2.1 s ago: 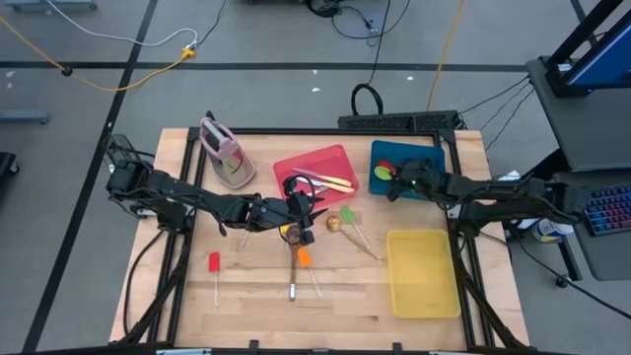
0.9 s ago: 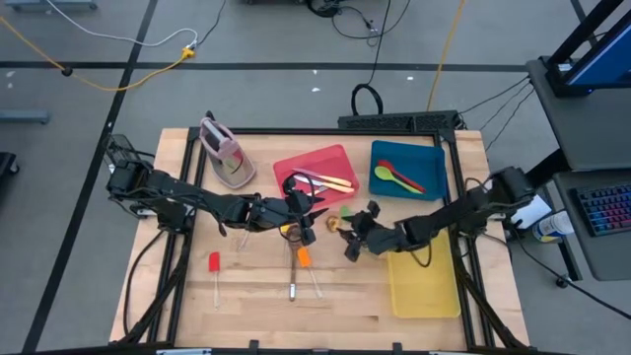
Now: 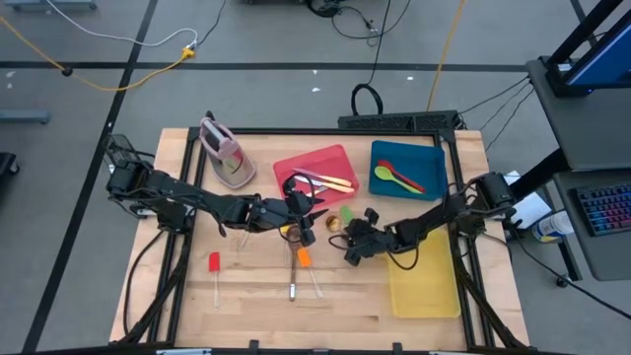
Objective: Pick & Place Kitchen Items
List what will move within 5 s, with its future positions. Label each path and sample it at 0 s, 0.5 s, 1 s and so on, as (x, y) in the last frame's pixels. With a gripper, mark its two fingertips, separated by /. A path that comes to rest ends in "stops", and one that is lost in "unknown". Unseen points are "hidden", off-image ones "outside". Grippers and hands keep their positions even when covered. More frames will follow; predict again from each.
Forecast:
gold metal spoon: (351, 238) (352, 237) (348, 234) (367, 199) (390, 183) (403, 174) (401, 177) stops
robot's left gripper: (324, 200)/(327, 209) (324, 200)/(327, 209) (324, 200)/(327, 209) (324, 200)/(327, 209) (324, 201)/(327, 209) (323, 201)/(326, 210) (323, 201)/(326, 210) (323, 201)/(326, 210) (323, 201)/(326, 210) (322, 202)/(326, 210) (315, 214)/(319, 221)
robot's right gripper: (344, 234)/(347, 229) (342, 233)/(343, 232) (338, 229)/(338, 228) (358, 194)/(358, 193) (388, 167)/(388, 166) (395, 172)/(396, 171) (392, 169)/(393, 168) (390, 170)/(394, 167) (389, 171)/(394, 166) (378, 173)/(384, 166) (362, 203)/(364, 194)

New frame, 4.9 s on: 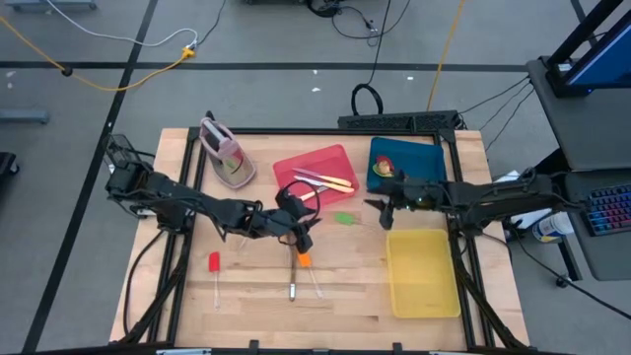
brown wooden spoon: (294, 259) (294, 259) (295, 259) (295, 259) (296, 258) (297, 256) (296, 254) (297, 248) (323, 238) (329, 238) (329, 238)
robot's left gripper: (317, 211)/(320, 219) (304, 231)/(309, 237) (293, 267)/(298, 270) (291, 268)/(297, 272) (284, 263)/(287, 265) (283, 258)/(287, 263) (280, 251)/(283, 254) (288, 247)/(289, 248) (324, 236)/(325, 238) (330, 237)/(331, 238) (331, 237)/(332, 239)
robot's right gripper: (364, 199)/(367, 190) (353, 219)/(355, 210) (347, 226)/(348, 217) (347, 226)/(348, 218) (347, 226)/(348, 218) (348, 230)/(348, 222) (348, 233)/(348, 225) (345, 232)/(346, 223) (336, 232)/(336, 223) (333, 242)/(332, 233) (333, 239)/(332, 233)

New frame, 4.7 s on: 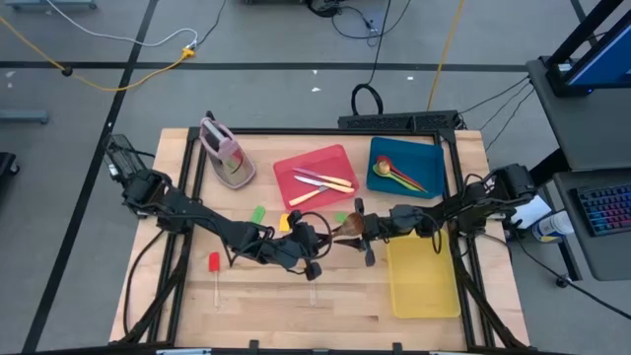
brown wooden spoon: (329, 238) (329, 238) (329, 239) (333, 234) (363, 196) (387, 168) (399, 157) (402, 157) (403, 159) (403, 161) (401, 167)
robot's right gripper: (333, 242)/(332, 233) (333, 238)/(332, 235) (333, 238)/(332, 235) (333, 239)/(332, 236) (347, 207)/(348, 204) (389, 163)/(391, 161) (395, 150)/(396, 148) (404, 154)/(407, 152) (400, 151)/(408, 146) (393, 153)/(403, 145) (392, 153)/(405, 142)

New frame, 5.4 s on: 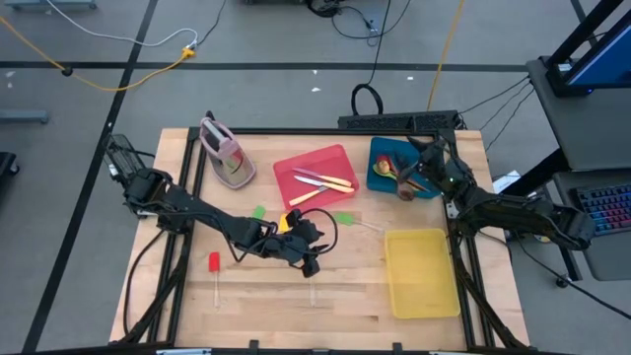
robot's right gripper: (393, 147)/(407, 135) (379, 186)/(382, 173) (383, 194)/(383, 193) (396, 176)/(396, 176) (414, 158)/(414, 158) (385, 172)/(385, 172) (377, 197)/(377, 197) stops

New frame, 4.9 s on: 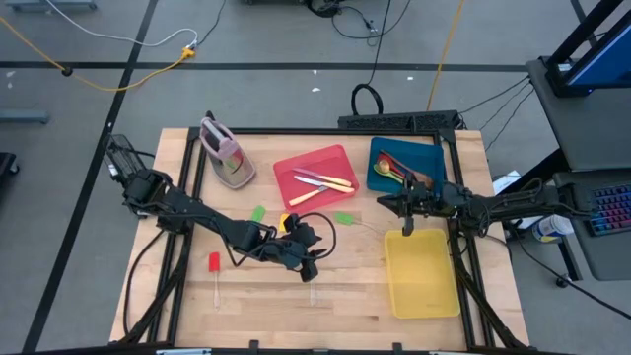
green brush with clear handle: (251, 226) (251, 226) (251, 226) (251, 226) (251, 226) (251, 226) (251, 226) hidden hidden hidden (331, 230)
robot's left gripper: (322, 239)/(326, 249) (321, 241)/(325, 252) (321, 241)/(325, 252) (321, 242)/(325, 253) (309, 253)/(314, 262) (268, 230)/(276, 237) (255, 212)/(263, 217) (254, 212)/(262, 217) (259, 215)/(260, 216) (305, 222)/(306, 223) (338, 227)/(338, 229)
robot's right gripper: (377, 198)/(377, 198) (377, 198)/(377, 198) (377, 198)/(377, 198) (377, 198)/(377, 198) (377, 198)/(377, 198) (378, 197)/(378, 197) (377, 199)/(377, 199) (377, 202)/(377, 202) (377, 202)/(377, 202) (376, 201)/(376, 201) (389, 217)/(389, 217)

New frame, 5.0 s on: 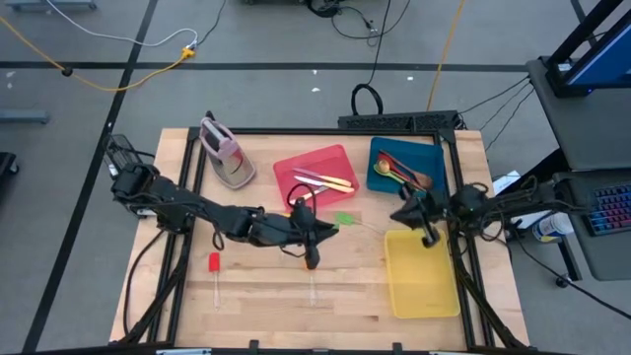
green brush with clear handle: (331, 230) (336, 230) (335, 238) (335, 240) (336, 240) (351, 240) (377, 242) (390, 249) (402, 256) stops
robot's left gripper: (338, 227)/(338, 229) (341, 224)/(341, 226) (343, 236)/(343, 238) (342, 237)/(342, 239) (341, 237)/(341, 241) (337, 236)/(338, 246) stops
robot's right gripper: (389, 217)/(389, 217) (372, 243)/(372, 243) (350, 240)/(348, 235) (332, 243)/(331, 234) (332, 240)/(331, 237) (344, 244)/(344, 241) (376, 243)/(376, 241) (400, 245)/(401, 244) (402, 258)/(403, 257) stops

